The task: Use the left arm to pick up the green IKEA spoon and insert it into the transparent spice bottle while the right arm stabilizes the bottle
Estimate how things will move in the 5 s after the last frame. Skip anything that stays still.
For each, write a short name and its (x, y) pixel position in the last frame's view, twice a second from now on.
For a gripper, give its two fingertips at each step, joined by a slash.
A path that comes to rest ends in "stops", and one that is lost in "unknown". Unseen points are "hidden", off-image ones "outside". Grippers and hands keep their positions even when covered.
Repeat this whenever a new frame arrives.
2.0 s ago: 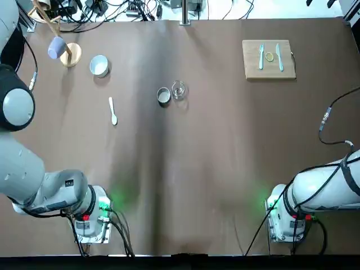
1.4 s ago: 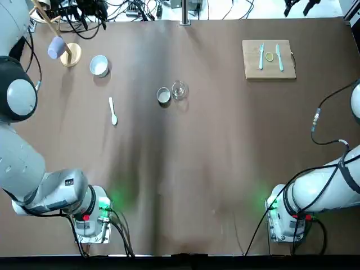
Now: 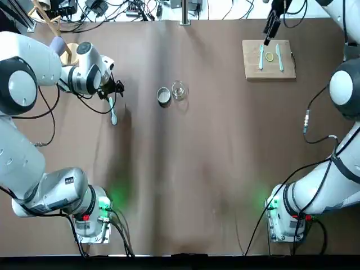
pale green plastic spoon: (113, 111) (113, 111) (113, 111) (113, 111) (114, 107) (117, 92) (119, 77) (129, 70) (130, 67) (130, 62) (132, 61)
left gripper: (123, 96)/(108, 101) (123, 102)/(109, 107) (120, 103)/(106, 108) (117, 104)/(110, 106) (116, 98)/(113, 100) (119, 82)/(115, 83) (121, 66)/(118, 67) (131, 59)/(127, 60) (133, 56)/(129, 58) (135, 53)/(131, 53) (138, 51)/(135, 52)
right gripper: (264, 35)/(266, 45) (242, 54)/(247, 64) (219, 63)/(225, 74) (201, 69)/(204, 83) (194, 77)/(196, 91) (190, 79)/(192, 94) (187, 81)/(187, 96) (184, 83)/(185, 98) (183, 83)/(184, 98) stops

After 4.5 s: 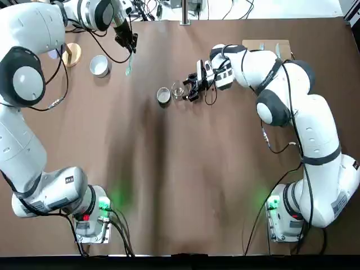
pale green plastic spoon: (130, 62) (132, 61) (134, 59) (137, 56) (148, 53) (156, 56) (163, 60) (170, 66) (174, 75) (176, 82) (177, 86)
left gripper: (135, 52)/(132, 53) (138, 51)/(135, 52) (140, 49)/(137, 50) (144, 46)/(141, 47) (154, 43)/(152, 45) (160, 47)/(158, 49) (165, 51)/(164, 54) (170, 57)/(169, 61) (174, 65)/(173, 69) (177, 73)/(175, 77) (178, 76)/(177, 80)

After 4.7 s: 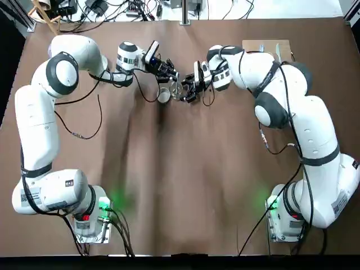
left gripper: (178, 76)/(176, 80) (179, 76)/(177, 80) (170, 60)/(168, 64) (159, 40)/(157, 44) (147, 22)/(144, 27) (130, 23)/(121, 23) (113, 24)/(97, 20) (104, 24)/(85, 19) (98, 24)/(78, 19) (92, 23)/(71, 20) outside
right gripper: (181, 84)/(181, 100) (181, 84)/(181, 100) (182, 83)/(182, 98) (183, 82)/(183, 97) (186, 79)/(186, 93) (202, 66)/(204, 77) (219, 54)/(222, 61) (235, 38)/(241, 42) (250, 21)/(261, 22) (264, 5)/(279, 4) outside

